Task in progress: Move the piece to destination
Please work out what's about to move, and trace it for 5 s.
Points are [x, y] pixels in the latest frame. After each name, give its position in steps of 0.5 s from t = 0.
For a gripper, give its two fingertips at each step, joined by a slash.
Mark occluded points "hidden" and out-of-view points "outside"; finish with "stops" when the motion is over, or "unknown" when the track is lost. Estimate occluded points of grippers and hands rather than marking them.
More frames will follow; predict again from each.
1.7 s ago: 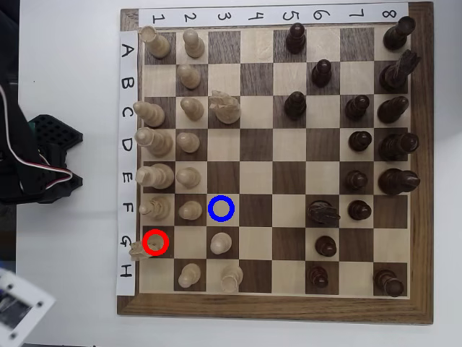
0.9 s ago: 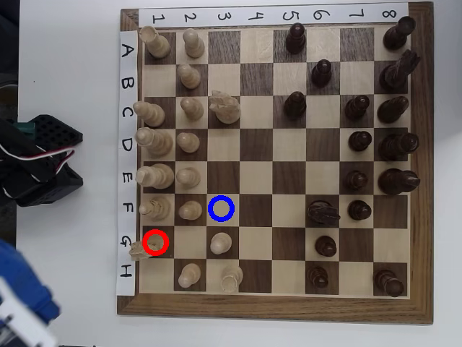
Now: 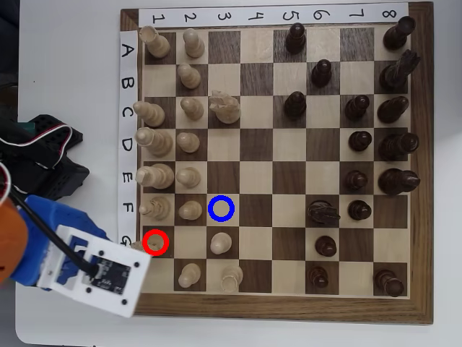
light wooden chess knight: [147, 247] [147, 247] [147, 247] [147, 247] [147, 247] [147, 247] [147, 247] [147, 247] [146, 247] [145, 248] [137, 252]
gripper: [113, 250]/[113, 250] [124, 241]/[124, 241] [127, 239]/[125, 257] [134, 228]/[133, 261] [151, 233]/[150, 268] [149, 232]/[148, 268] [146, 232]/[145, 267] [150, 234]/[149, 265] [149, 235]/[148, 247] [138, 234]/[137, 246] [126, 236]/[125, 248]

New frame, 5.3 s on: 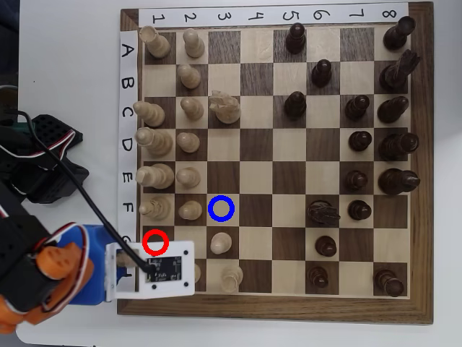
light wooden chess knight: [129, 260] [118, 277] hidden hidden hidden [203, 202] [213, 206] [214, 210] stops
gripper: [124, 247]/[123, 259] [126, 269]/[125, 283] [137, 259]/[136, 274] [166, 214]/[166, 229] [193, 193]/[194, 207] [206, 188]/[206, 201] [220, 191]/[220, 204] [217, 200]/[216, 212] [217, 200]/[216, 212] [219, 200]/[218, 213] [219, 200]/[217, 217]

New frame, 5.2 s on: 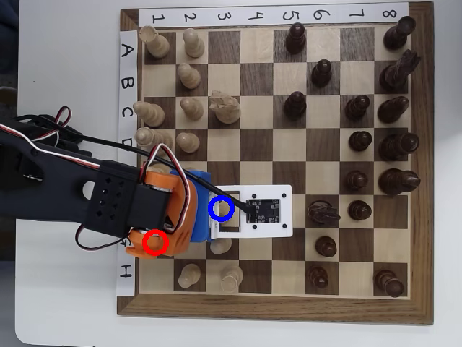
gripper: [219, 200]/[217, 217] [219, 200]/[217, 220] [206, 190]/[207, 212] [151, 182]/[154, 198] [78, 244]/[78, 245] [42, 294]/[42, 294] [26, 304]/[25, 304] [34, 284]/[34, 284] [40, 283]/[40, 283] stops

